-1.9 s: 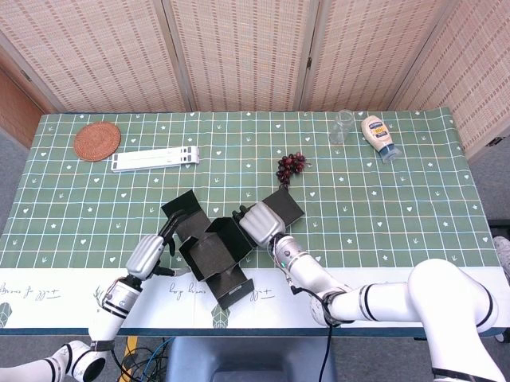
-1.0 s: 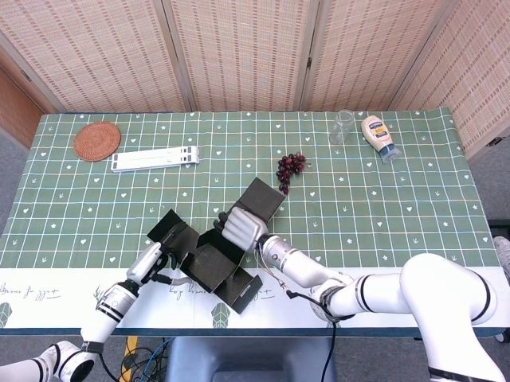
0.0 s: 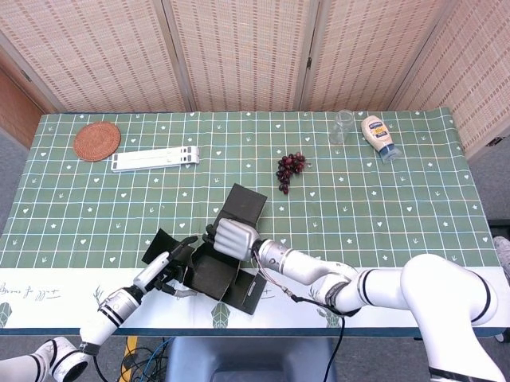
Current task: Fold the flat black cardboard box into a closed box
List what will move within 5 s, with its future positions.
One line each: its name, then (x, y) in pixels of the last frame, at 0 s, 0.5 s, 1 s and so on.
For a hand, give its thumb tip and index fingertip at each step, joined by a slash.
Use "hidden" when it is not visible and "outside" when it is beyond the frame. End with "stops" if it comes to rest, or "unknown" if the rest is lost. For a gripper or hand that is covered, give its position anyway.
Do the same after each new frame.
black cardboard box: (213, 255) (207, 258) (204, 258) (202, 262) (202, 260) (204, 262) (204, 260) (200, 253) (183, 232) (173, 215) (175, 220)
left hand: (196, 292)/(198, 238) (196, 298)/(200, 245) (197, 300)/(197, 250) (197, 302)/(195, 256) (196, 302)/(194, 254) (197, 304)/(196, 257) (196, 301)/(195, 256) (190, 294)/(188, 250) (173, 275)/(169, 231) (161, 260)/(157, 216) (163, 266)/(161, 222)
right hand: (223, 256)/(204, 237) (217, 260)/(198, 242) (212, 263)/(192, 246) (211, 263)/(192, 246) (212, 263)/(182, 244) (218, 263)/(189, 243) (226, 260)/(190, 238) (246, 252)/(208, 226) (269, 249)/(233, 220) (264, 268)/(229, 237) (233, 271)/(202, 241)

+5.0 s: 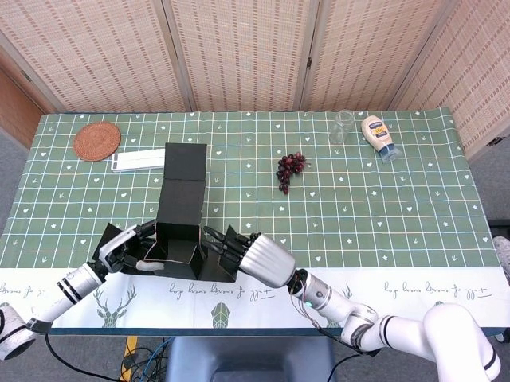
black cardboard box: (175, 220) (185, 234) (190, 243) (193, 248) (196, 249) (197, 250) (200, 251) (201, 252) (203, 252) stops
left hand: (163, 266)/(161, 222) (177, 276)/(173, 232) (184, 285)/(180, 241) (186, 291)/(185, 246) (188, 295)/(188, 248) (189, 297)/(189, 249) (191, 298)/(192, 249) (192, 300)/(193, 250) (193, 301)/(196, 251) stops
right hand: (233, 271)/(202, 241) (225, 275)/(195, 253) (217, 282)/(188, 260) (212, 288)/(181, 269) (211, 292)/(179, 274) (212, 293)/(187, 277) (213, 295)/(190, 281) (215, 296)/(195, 284) (217, 297)/(201, 288) (219, 297)/(204, 289) (221, 294)/(204, 286)

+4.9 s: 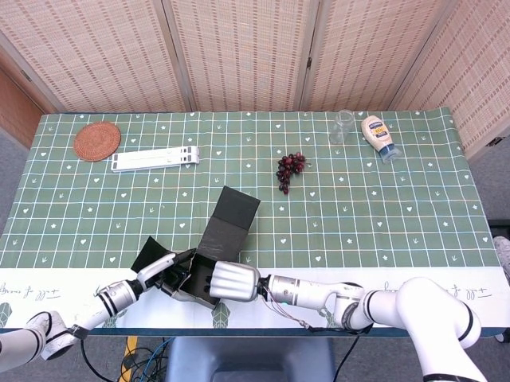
black cardboard box: (206, 251) (207, 250) (209, 249) (209, 250) (206, 250) (195, 249) (190, 249) (190, 249) (190, 249) (198, 235) (213, 218)
left hand: (194, 299)/(198, 250) (194, 297)/(199, 246) (192, 294)/(199, 241) (180, 290)/(186, 234) (172, 287)/(177, 230) (167, 287)/(170, 229) (167, 287)/(171, 228) (170, 288)/(174, 229) (167, 288)/(171, 229) (163, 282)/(164, 223) (157, 273)/(155, 212)
right hand: (220, 295)/(205, 288) (224, 290)/(200, 278) (232, 285)/(200, 267) (263, 279)/(229, 254) (264, 265)/(232, 236) (242, 251)/(214, 219) (248, 267)/(225, 222) (244, 290)/(231, 238) (229, 290)/(219, 240) (232, 279)/(229, 231) (242, 264)/(246, 219)

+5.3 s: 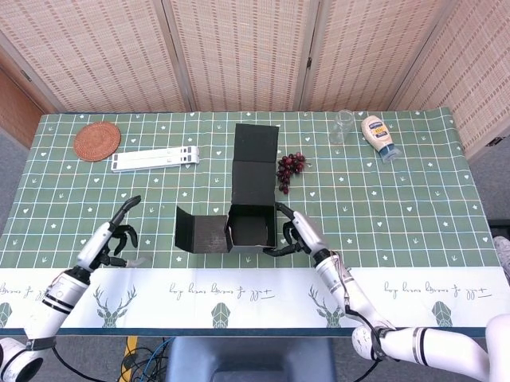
black cardboard box: (241, 197) (245, 200) (235, 208) (230, 213) (227, 217) (226, 221) (227, 224) (228, 225) (226, 229) (223, 233) (224, 235)
left hand: (148, 259)/(140, 197) (160, 251)/(144, 193) (185, 263)/(176, 193) (187, 257)/(177, 191) (193, 261)/(188, 200) (200, 267)/(203, 216) (205, 271)/(212, 233) (210, 276)/(218, 243) (211, 280)/(219, 249) (210, 283)/(219, 253) (212, 286)/(220, 258)
right hand: (264, 250)/(275, 205) (264, 255)/(277, 210) (250, 263)/(262, 217) (246, 268)/(255, 221) (243, 271)/(251, 225) (241, 273)/(248, 230) (242, 276)/(248, 233) (243, 278)/(249, 235) (244, 281)/(247, 235) (244, 284)/(244, 234) (246, 286)/(244, 234)

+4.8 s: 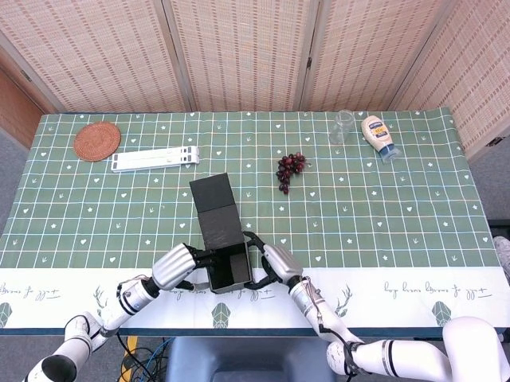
black cardboard box: (222, 234) (226, 236) (228, 237) (227, 237) (233, 229) (233, 225) (225, 224) (225, 224) (225, 224) (230, 226) (232, 227)
left hand: (210, 284)/(219, 255) (214, 288)/(221, 263) (216, 290)/(223, 266) (215, 290)/(222, 266) (208, 284)/(224, 249) (202, 276)/(215, 231) (191, 266)/(194, 215) (187, 264)/(182, 208) (180, 265)/(172, 207) (174, 266)/(163, 208) (174, 280)/(172, 224)
right hand: (245, 285)/(242, 233) (248, 288)/(245, 236) (249, 289)/(248, 236) (249, 289)/(247, 236) (251, 283)/(252, 231) (251, 278)/(253, 226) (248, 279)/(250, 227) (262, 267)/(263, 210) (267, 255)/(263, 201) (251, 265)/(242, 212) (259, 257)/(254, 200)

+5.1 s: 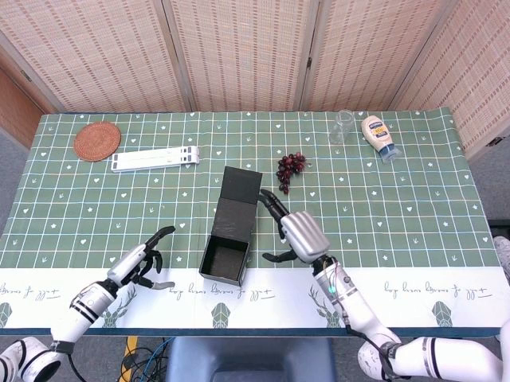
black cardboard box: (232, 227) (232, 227) (232, 227) (232, 226) (231, 225) (234, 234) (241, 251) (237, 263) (237, 262) (236, 258) (233, 254)
left hand: (175, 283)/(175, 228) (195, 284)/(200, 231) (207, 279)/(211, 228) (212, 279)/(212, 231) (214, 279)/(211, 234) (213, 290)/(213, 240) (219, 296)/(222, 245) (217, 285)/(225, 236) (220, 275)/(222, 228) (220, 271)/(217, 224) (218, 272)/(213, 221)
right hand: (262, 255)/(258, 196) (279, 249)/(277, 188) (285, 249)/(285, 188) (288, 248)/(291, 187) (287, 243)/(295, 185) (274, 236)/(282, 183) (257, 225)/(252, 174) (235, 243)/(235, 184) (236, 252)/(227, 195) (240, 259)/(223, 206) (244, 261)/(223, 210)

